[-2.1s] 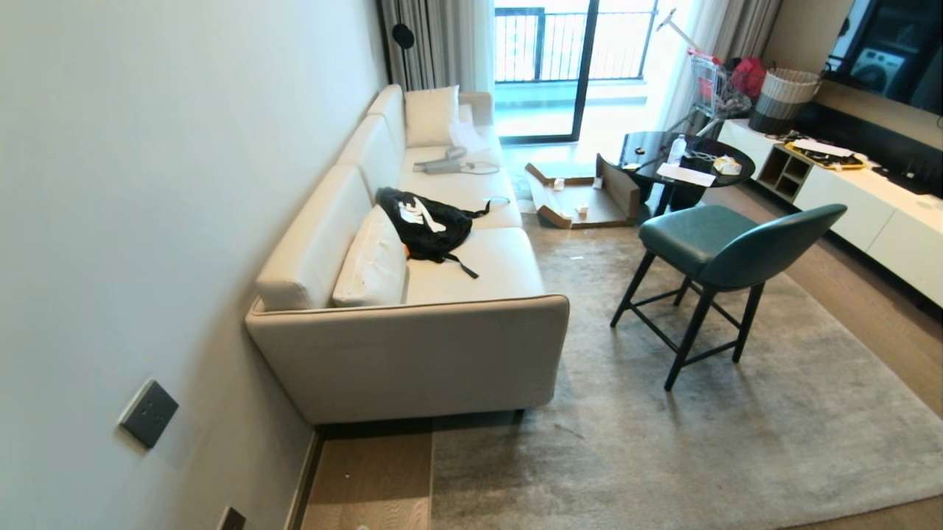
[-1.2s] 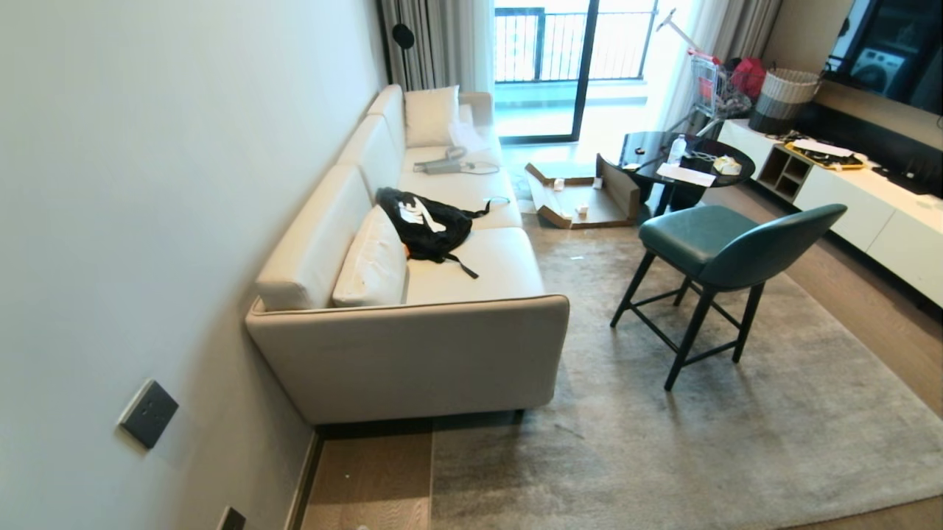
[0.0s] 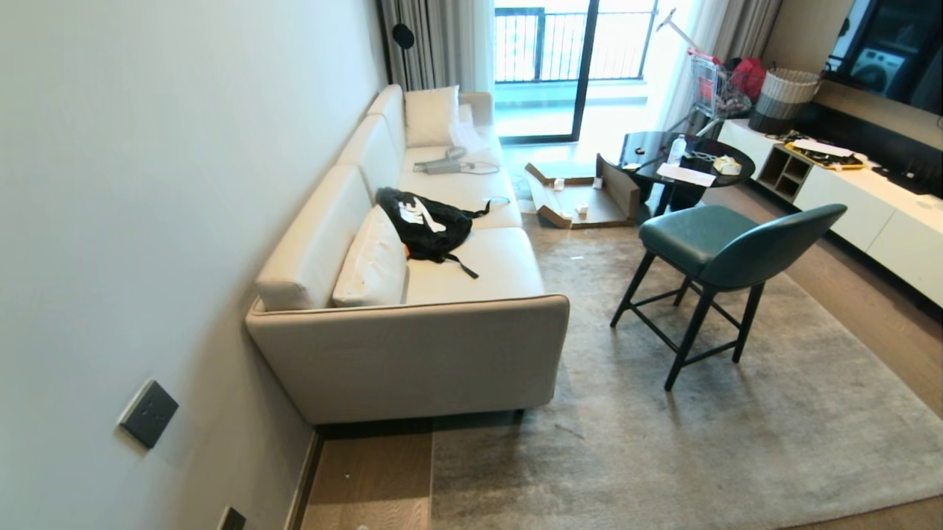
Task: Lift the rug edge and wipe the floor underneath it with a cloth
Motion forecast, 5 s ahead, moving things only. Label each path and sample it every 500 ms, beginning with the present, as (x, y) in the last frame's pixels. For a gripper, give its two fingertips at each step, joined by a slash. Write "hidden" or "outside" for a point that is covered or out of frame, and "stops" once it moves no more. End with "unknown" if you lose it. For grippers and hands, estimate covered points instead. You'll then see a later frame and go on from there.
dark gray and white cloth: hidden hidden (352, 528) (350, 527) (345, 524) (339, 519) (334, 512) (333, 510) (332, 507) (331, 495) (330, 476)

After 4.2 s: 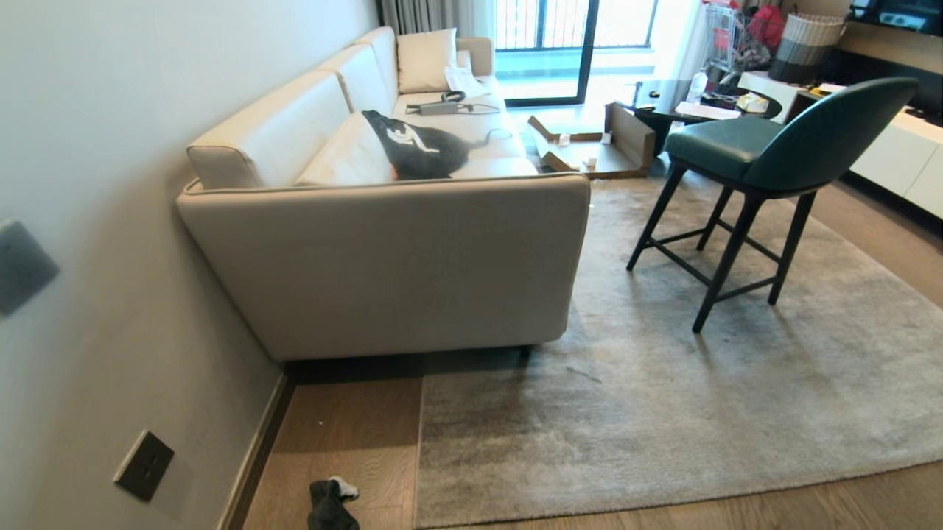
dark gray and white cloth: (332, 506) (331, 487) (330, 468) (328, 449) (324, 430) (319, 411) (313, 394) (306, 377) (297, 363) (290, 354) (279, 343)

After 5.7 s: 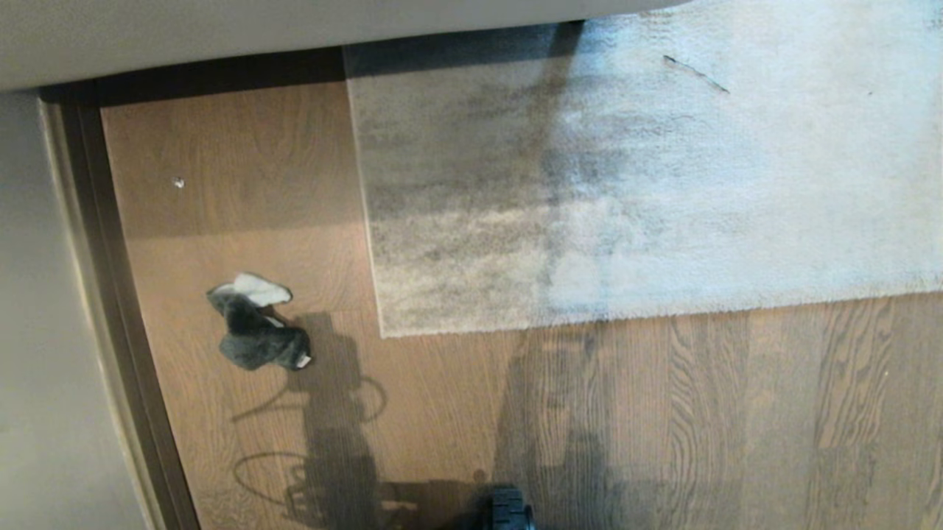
dark gray and white cloth: (259, 324) (243, 314) stops
robot's left gripper: outside outside outside outside outside outside (122, 443)/(125, 443) (134, 380)/(160, 375) (121, 402)/(187, 388) (141, 371)/(214, 357) (172, 317)/(241, 307)

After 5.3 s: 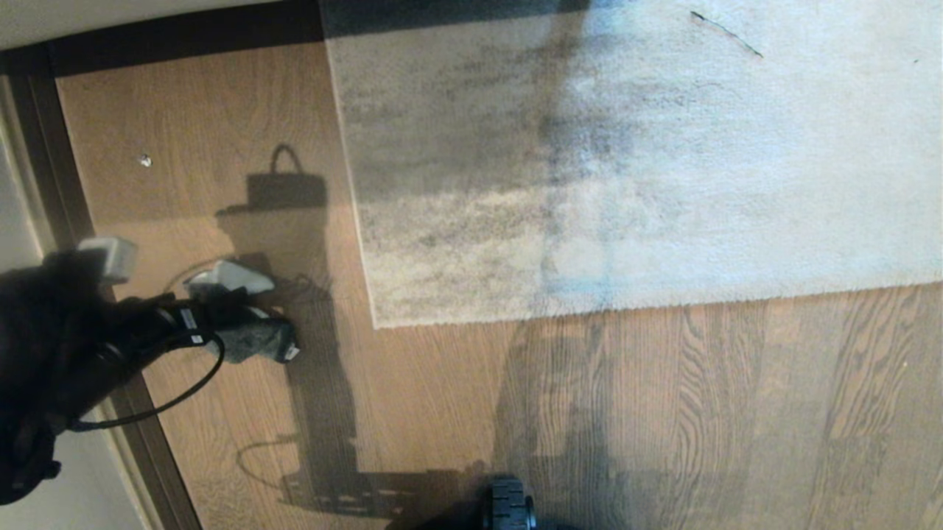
dark gray and white cloth: (242, 314) (242, 314) (241, 314) (240, 315) (239, 316) (238, 318) (229, 322) (216, 328) (185, 347) (155, 366) (127, 395)
robot's left gripper: (185, 298)/(252, 289) (201, 290)/(265, 283) (203, 297)/(265, 288) (204, 308)/(266, 298) (209, 311)/(269, 302) (223, 316)/(253, 311) (227, 324)/(231, 323) (209, 328)/(214, 328) (179, 319)/(185, 319) (143, 334)/(149, 333) (119, 390)/(126, 390)

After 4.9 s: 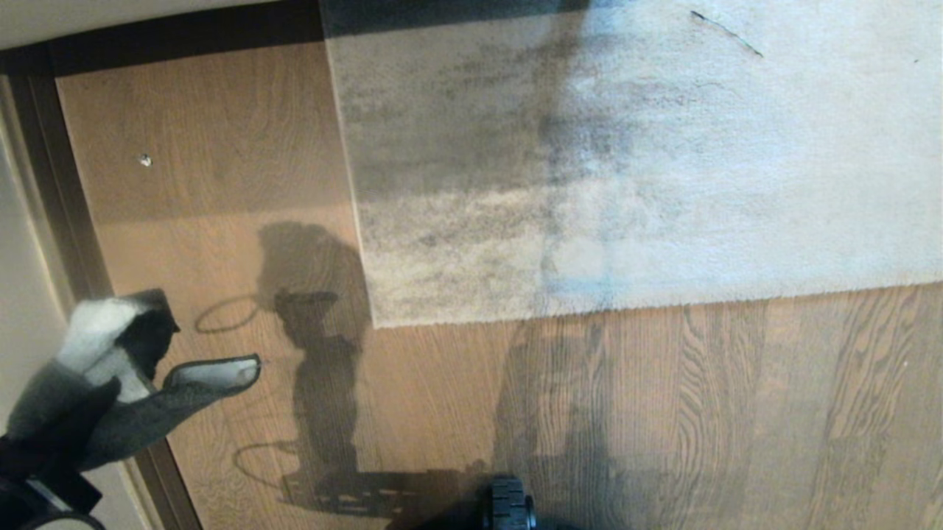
dark gray and white cloth: (128, 383) (123, 463) (115, 501) (91, 504) stops
robot's left gripper: (123, 380)/(130, 379) (106, 480)/(112, 481) outside outside stops
robot's right gripper: outside outside outside outside outside outside outside outside outside (882, 477)/(883, 474) (740, 499)/(741, 497)

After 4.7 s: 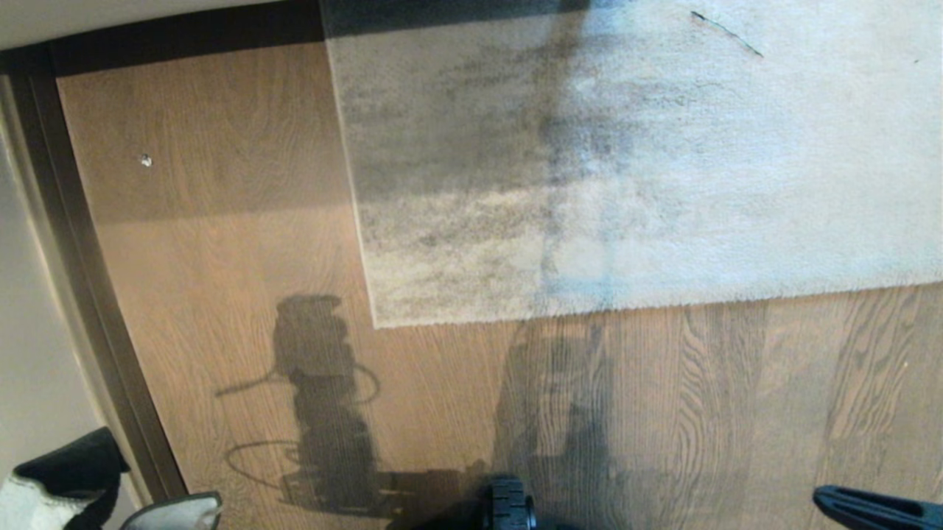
robot's right gripper: (823, 480)/(823, 477) (724, 517)/(724, 516) (639, 461)/(667, 460) (548, 356)/(592, 390) (520, 348)/(560, 401) (510, 339)/(550, 391) (485, 311)/(524, 356) (452, 315)/(489, 356) (443, 349)/(488, 379) (459, 335)/(504, 364) (468, 306)/(508, 338)

